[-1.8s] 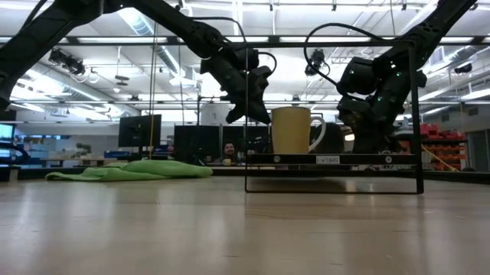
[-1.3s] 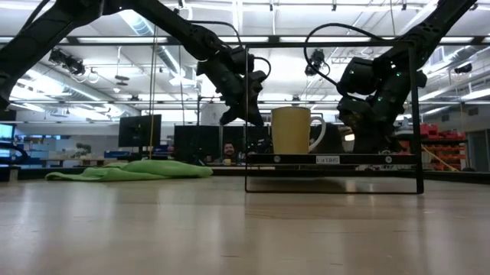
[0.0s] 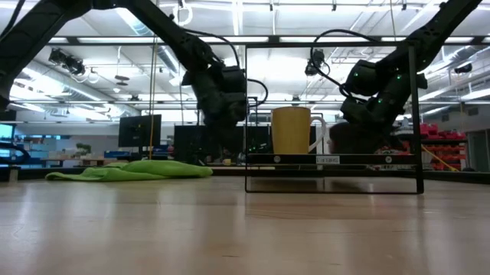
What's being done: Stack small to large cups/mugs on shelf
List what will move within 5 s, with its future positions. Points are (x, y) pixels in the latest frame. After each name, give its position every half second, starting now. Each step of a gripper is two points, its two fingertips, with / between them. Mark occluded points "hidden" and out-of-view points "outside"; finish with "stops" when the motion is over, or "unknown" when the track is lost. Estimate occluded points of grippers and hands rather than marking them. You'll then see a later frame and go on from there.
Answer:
black metal shelf: (332, 122) (332, 122) (332, 122) (332, 122) (332, 122) (330, 122) (322, 122) (317, 121) stops
yellow mug with white handle: (293, 132) (293, 132) (293, 132) (293, 132) (293, 132) (292, 132) (289, 132) (286, 132) (284, 132) stops
robot's left gripper: (235, 154)/(236, 154) (244, 152)/(245, 152) (245, 159)/(246, 158) (245, 162)/(245, 162) (248, 164)/(248, 164) (248, 164)/(249, 163) (245, 165)/(245, 164) (240, 167)/(241, 167) (239, 169)/(239, 168) (237, 169)/(237, 169) (235, 163)/(236, 163)
robot's right gripper: (354, 162)/(354, 162) (350, 160)/(350, 160) (348, 160)/(348, 160) (348, 160)/(348, 160) (348, 160)/(348, 160) (344, 167)/(344, 167) (337, 167)/(337, 167) stops

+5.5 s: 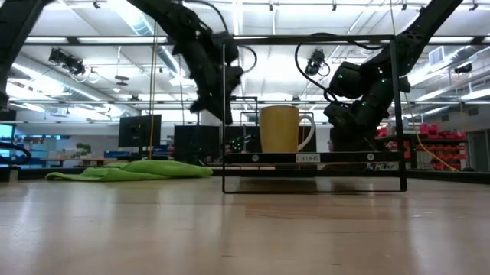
robot's left gripper: (230, 124)/(231, 123) (207, 100)/(208, 100) (174, 82)/(174, 81) (116, 49)/(117, 49) (29, 4)/(29, 3) outside outside outside outside outside outside
robot's right gripper: (339, 166)/(339, 166) (358, 151)/(358, 152) (360, 120)/(361, 121) (361, 110)/(361, 110) (364, 104)/(364, 105) stops

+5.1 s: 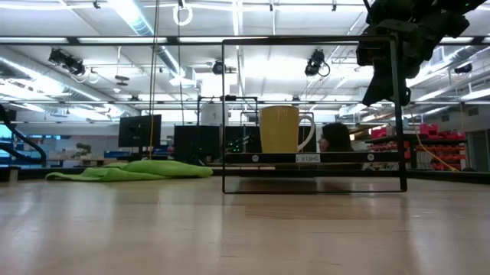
orange mug: hidden hidden hidden (63, 37) (160, 30) (222, 48) (251, 75) (258, 106) (260, 117) (261, 123) (262, 128)
robot's left gripper: outside outside outside (52, 37)/(53, 36) (160, 24)/(161, 23) (215, 51)/(215, 50) (246, 70)/(246, 69) (255, 99)/(255, 99) (259, 113)/(259, 113) stops
robot's right gripper: (366, 102)/(366, 103) (366, 102)/(366, 103) (366, 102)/(366, 103) (366, 102)/(366, 103) (364, 104)/(364, 105) (363, 106)/(363, 107) (363, 107)/(363, 108) (363, 108)/(363, 108) (362, 108)/(363, 108) (363, 116)/(363, 116) (363, 117)/(363, 117)

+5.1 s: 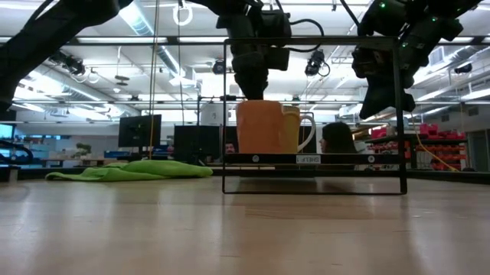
robot's left gripper: (260, 117)/(260, 117) (256, 119)/(257, 118) (262, 105)/(263, 103) (216, 92)/(218, 90) (189, 134)/(190, 134) (214, 125)/(215, 124) (225, 121)/(225, 121) (229, 115)/(229, 115) (232, 128)/(232, 128) (237, 121)/(237, 121) (242, 123)/(243, 123)
robot's right gripper: (363, 117)/(363, 117) (363, 117)/(364, 117) (363, 117)/(364, 117) (364, 117)/(364, 118) (367, 116)/(367, 117) (356, 115)/(356, 115) (324, 118)/(324, 118) (306, 125)/(306, 125) (301, 121)/(301, 121) (302, 121)/(302, 121) (307, 126)/(307, 126)

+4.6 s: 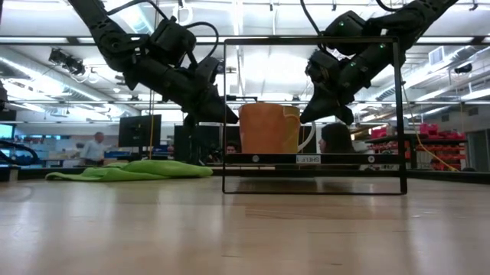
orange mug: (264, 131) (272, 131) (290, 131) stops
robot's left gripper: (237, 121)/(237, 120) (243, 134)/(244, 133) (263, 134)/(263, 133) (260, 137)/(261, 136) (262, 134)/(262, 134) (261, 135)/(261, 134) (263, 134)/(263, 134) (260, 135)/(260, 135) (260, 134)/(261, 134) (261, 134)/(262, 134) (264, 132)/(264, 131)
robot's right gripper: (302, 121)/(302, 121) (307, 126)/(307, 126) (317, 133)/(317, 133) (348, 117)/(348, 117) (333, 124)/(333, 124) (330, 125)/(330, 125) stops

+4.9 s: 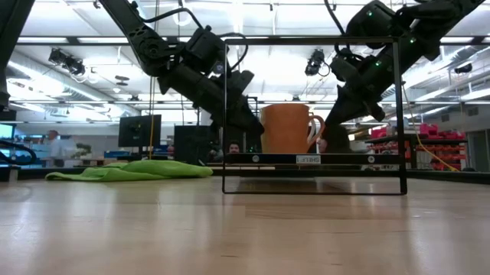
robot's left gripper: (262, 133)/(263, 132) (265, 131)/(266, 130) (264, 131)/(265, 131) (258, 136)/(258, 136) (238, 140)/(238, 139) (201, 153)/(202, 153) (179, 167)/(180, 167) (211, 150)/(211, 150) (214, 150)/(216, 148) (226, 157)/(228, 154) (227, 156)/(230, 152)
robot's right gripper: (328, 126)/(328, 126) (328, 126)/(328, 126) (329, 126)/(329, 126) (331, 127)/(331, 128) (344, 115)/(344, 115) (366, 111)/(366, 111) (383, 115)/(383, 116) (385, 141)/(386, 141) (372, 140)/(375, 144) (360, 139)/(365, 144) (351, 154)/(356, 159)

